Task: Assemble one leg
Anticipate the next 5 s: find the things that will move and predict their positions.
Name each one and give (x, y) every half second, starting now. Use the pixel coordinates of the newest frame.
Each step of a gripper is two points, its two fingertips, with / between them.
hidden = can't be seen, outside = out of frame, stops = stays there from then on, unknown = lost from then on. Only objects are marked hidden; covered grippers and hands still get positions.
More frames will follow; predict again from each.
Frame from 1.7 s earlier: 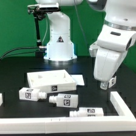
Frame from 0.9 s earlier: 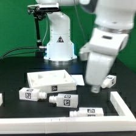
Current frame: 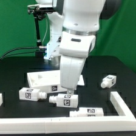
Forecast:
white table leg with tags: (64, 101) (64, 101) (64, 100) (58, 98) (43, 88) (27, 78) (18, 75) (12, 78) (6, 85) (10, 88) (10, 88)
gripper: (71, 93)/(75, 81) (67, 104)/(71, 92) (68, 104)/(71, 97) (61, 95)/(63, 90) (46, 75)/(50, 71) (26, 74)/(32, 70) (21, 76)/(27, 72) (7, 77)/(15, 74) (2, 87)/(9, 84) (7, 89)/(14, 86) (8, 80)/(24, 73)

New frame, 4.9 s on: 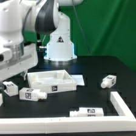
white table leg with tags: (87, 113) (87, 113) (87, 113) (87, 113) (87, 113) (87, 113) (87, 113) (87, 113) (88, 112) (89, 111) (90, 93)
gripper: (5, 87)/(20, 79) (26, 75)/(39, 67) (33, 83)/(45, 75) (44, 82)/(55, 75) (64, 91)/(75, 83) (84, 96)/(94, 89) (88, 107)/(97, 98) (86, 115)/(95, 106) (83, 118)/(93, 108) (86, 115)/(91, 111) (87, 92)/(94, 89)

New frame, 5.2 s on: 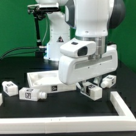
white table leg with tags: (90, 90) (88, 83) (87, 79) (86, 81) (87, 82) (88, 82) (89, 82) stops
gripper: (86, 91)/(93, 89) (84, 86)/(92, 84) (82, 79)/(89, 78) (81, 79)/(88, 78) (85, 82)/(92, 81) (81, 83)/(96, 80) (61, 72)/(78, 68) (60, 73)/(76, 69) (31, 75)/(48, 71) (30, 77)/(47, 74) (23, 82)/(40, 78)

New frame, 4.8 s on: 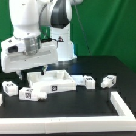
white square tabletop with corner sockets: (52, 81) (53, 80) (54, 80) (59, 69) (62, 71) (69, 79) (74, 90) (85, 102) (90, 107) stops
gripper: (24, 79)/(41, 75) (23, 84)/(39, 80) (28, 83)/(34, 81) (35, 70)/(36, 69) (37, 71)/(38, 71) (40, 77)/(42, 76) (44, 88)/(46, 88) (54, 98)/(55, 98) (60, 106)/(62, 106) (57, 106)/(66, 105) (54, 96)/(75, 95)

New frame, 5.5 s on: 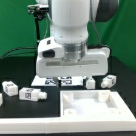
white table leg with tags: (89, 82) (89, 82) (89, 82) (89, 82) (89, 82) (89, 82) (89, 81) (85, 76) (92, 69) (96, 67) (100, 72)
gripper: (61, 86)/(83, 85) (76, 78)/(96, 77) (77, 78)/(97, 78) (81, 78)/(99, 79) (80, 77)/(98, 78) (80, 80)/(97, 81) (81, 81)/(95, 82) (81, 75)/(89, 75) (85, 73)/(94, 73) (89, 65)/(99, 64) (95, 71)/(106, 70)

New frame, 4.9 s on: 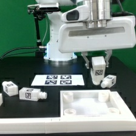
white table leg with tags: (98, 70) (109, 80) (112, 88) (114, 94) (114, 94) (114, 97) (113, 99) stops
gripper: (92, 68)/(103, 67) (105, 78)/(116, 76) (104, 85)/(115, 84) (108, 90)/(119, 89) (110, 90)/(121, 89) (107, 93)/(117, 92) (107, 95)/(117, 94) (101, 88)/(125, 86) (100, 93)/(125, 90) (102, 96)/(122, 94) (107, 95)/(118, 95)

